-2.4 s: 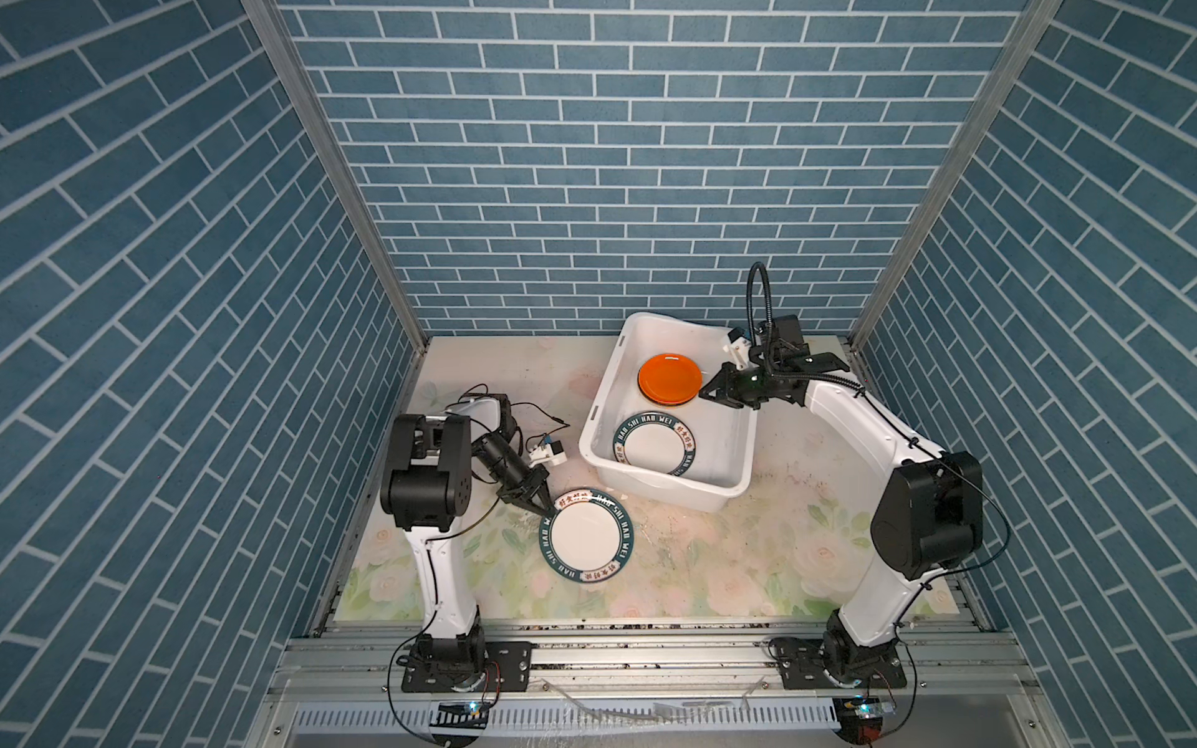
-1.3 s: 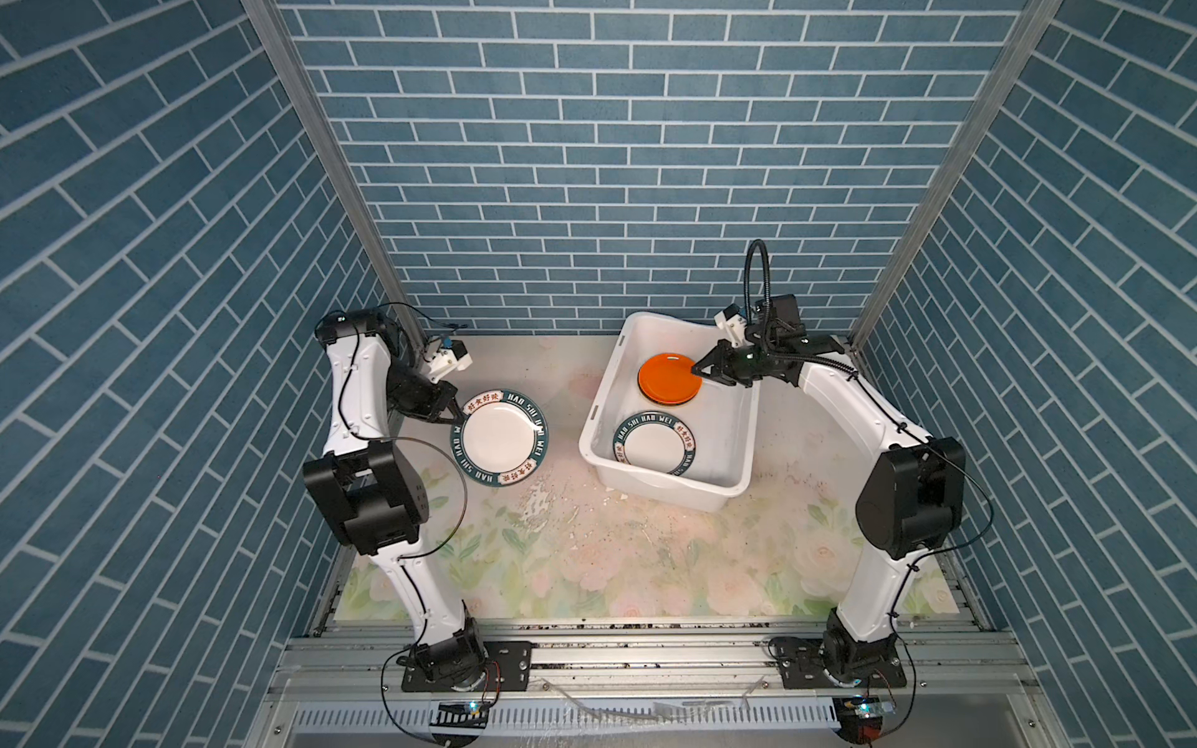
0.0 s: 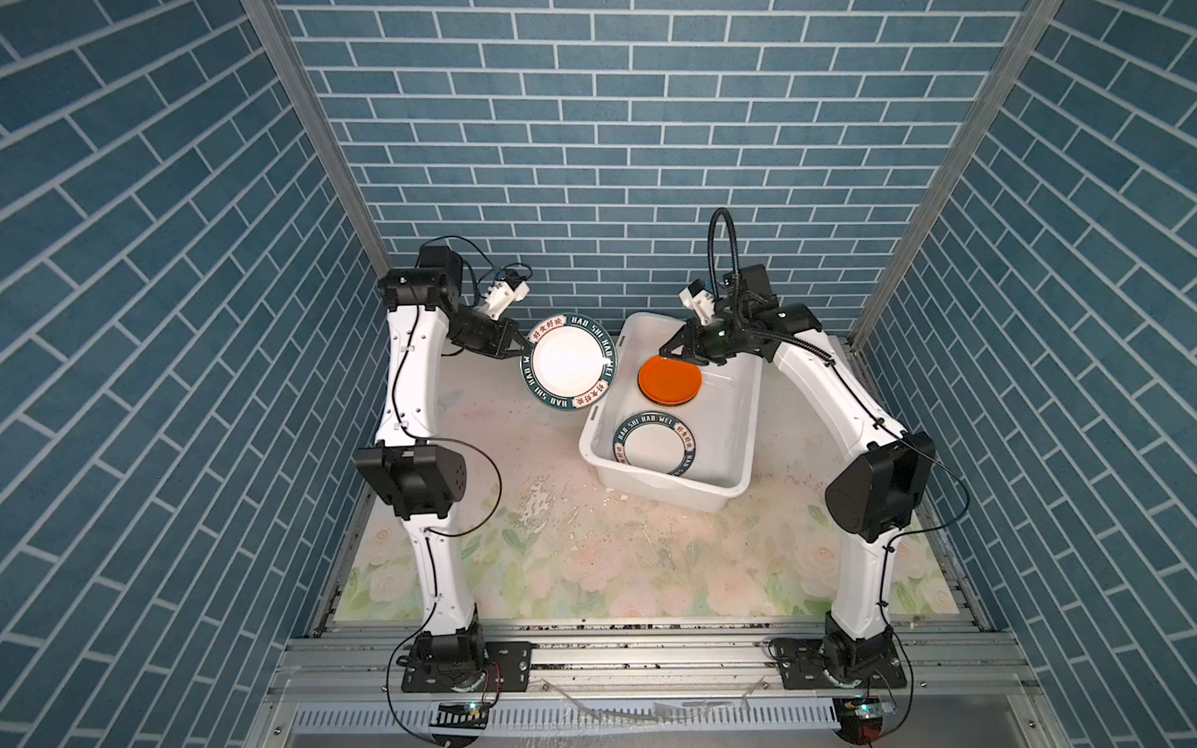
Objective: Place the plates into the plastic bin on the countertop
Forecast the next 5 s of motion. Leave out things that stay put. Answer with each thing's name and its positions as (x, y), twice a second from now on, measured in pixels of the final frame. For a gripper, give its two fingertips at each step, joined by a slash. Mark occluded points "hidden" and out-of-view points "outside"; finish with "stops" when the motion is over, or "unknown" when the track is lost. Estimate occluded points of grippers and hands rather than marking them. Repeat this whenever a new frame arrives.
white plate with green lettered rim: (567, 363) (603, 372) (611, 376) (619, 379) (623, 382) (624, 383) (634, 380) (660, 390) (667, 419) (667, 427) (667, 430)
robot's left gripper: (528, 350)/(530, 350) (568, 356)/(570, 357) (570, 363)/(572, 363) (576, 366)/(577, 366) (580, 368)/(582, 368) (580, 369)/(583, 369) (569, 372)/(590, 373) (536, 354)/(562, 371) (533, 363)/(559, 380) stops
robot's right gripper: (661, 351)/(664, 353) (653, 356)/(660, 357) (670, 345)/(680, 349) (663, 342)/(670, 346) (660, 354)/(666, 357) (661, 365)/(662, 366) (669, 364)/(670, 365) (697, 371)/(698, 372) (696, 400)/(697, 400) (693, 408)/(694, 408) (692, 411)/(693, 411)

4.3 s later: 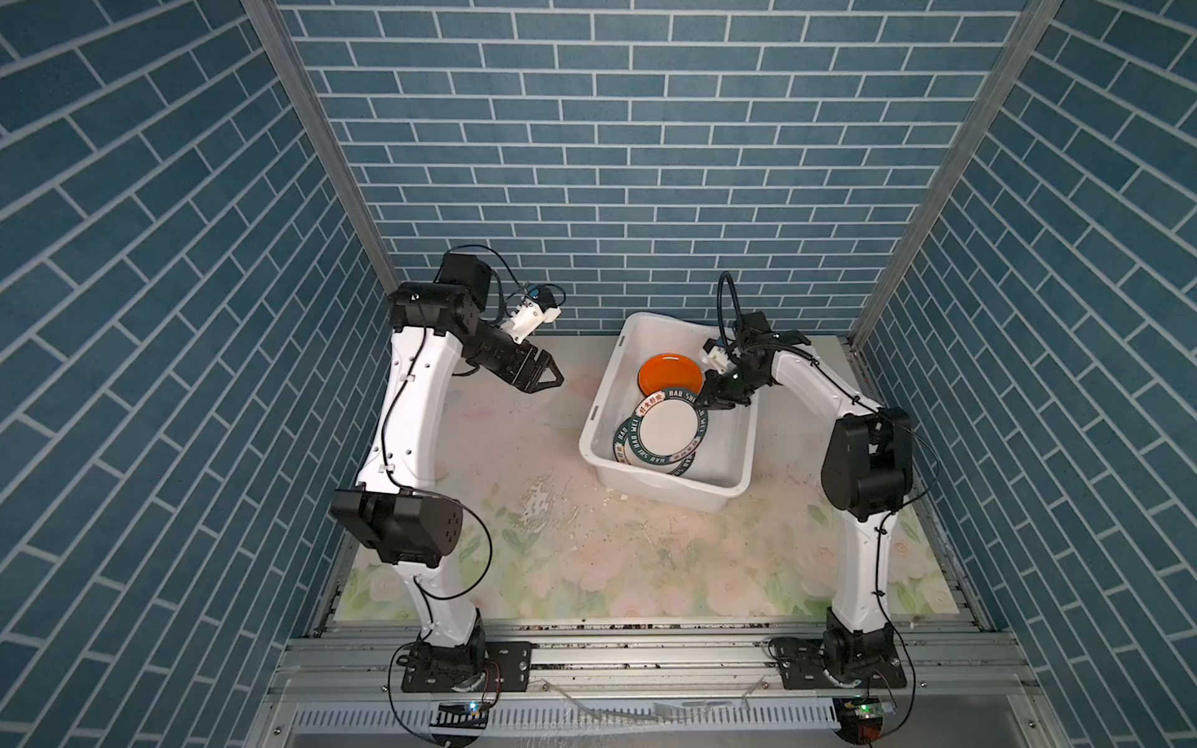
robot's left gripper: (534, 366)/(560, 382) (536, 368)/(561, 383) (536, 368)/(562, 383) (536, 368)/(562, 383) (537, 369)/(562, 384) (537, 369)/(563, 384) (538, 371)/(563, 385) (539, 372)/(563, 386) (539, 372)/(564, 387) (524, 365)/(553, 381) (490, 356)/(532, 369)
robot's right gripper: (694, 407)/(695, 407) (693, 411)/(694, 411) (691, 414)/(692, 414) (691, 416)/(692, 416) (692, 415)/(694, 416) (693, 418)/(696, 418) (695, 421)/(698, 421) (695, 426)/(698, 426) (694, 425)/(698, 426) (689, 378)/(695, 378) (710, 309)/(743, 316)

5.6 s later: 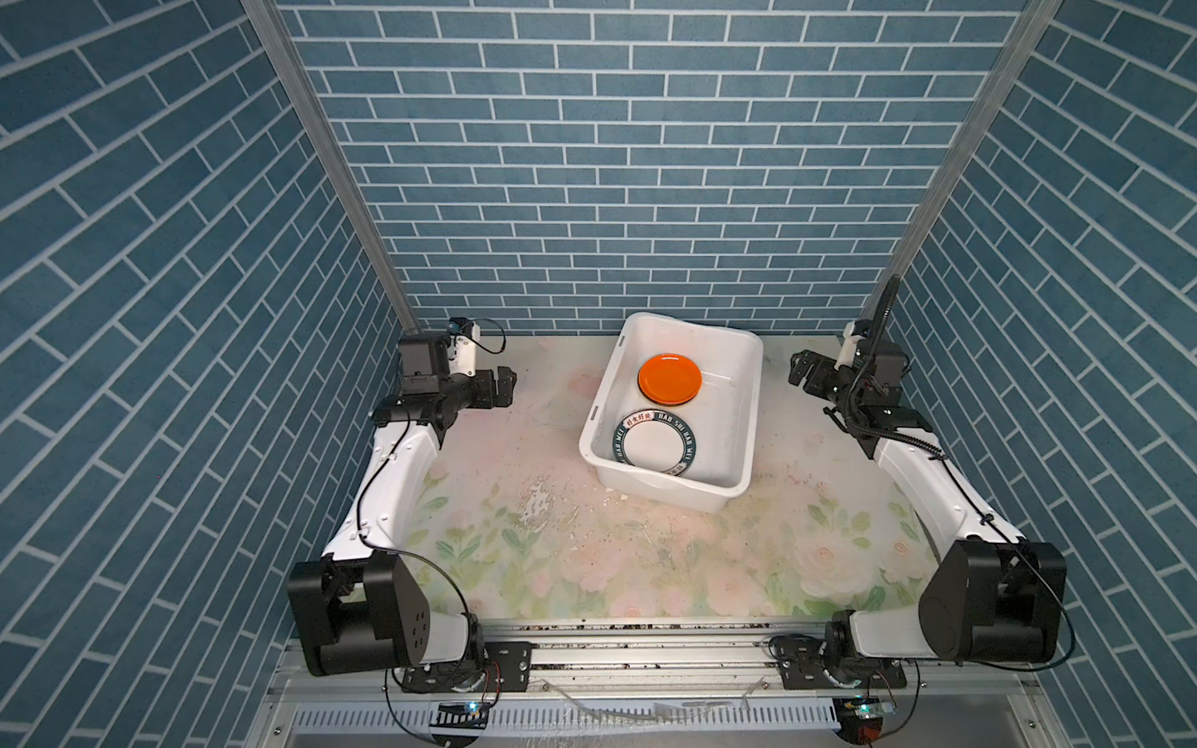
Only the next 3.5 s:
robot's left gripper: (467, 375)/(514, 377) (464, 406)/(509, 400) (452, 426)/(498, 417) (463, 448)/(506, 442) (469, 445)/(512, 445) (480, 440)/(523, 446) stops
robot's right gripper: (793, 357)/(835, 372) (817, 427)/(864, 443) (821, 447)/(869, 463) (821, 446)/(869, 461) (814, 451)/(860, 465) (808, 443)/(852, 453) (809, 440)/(853, 451) (799, 438)/(842, 445)

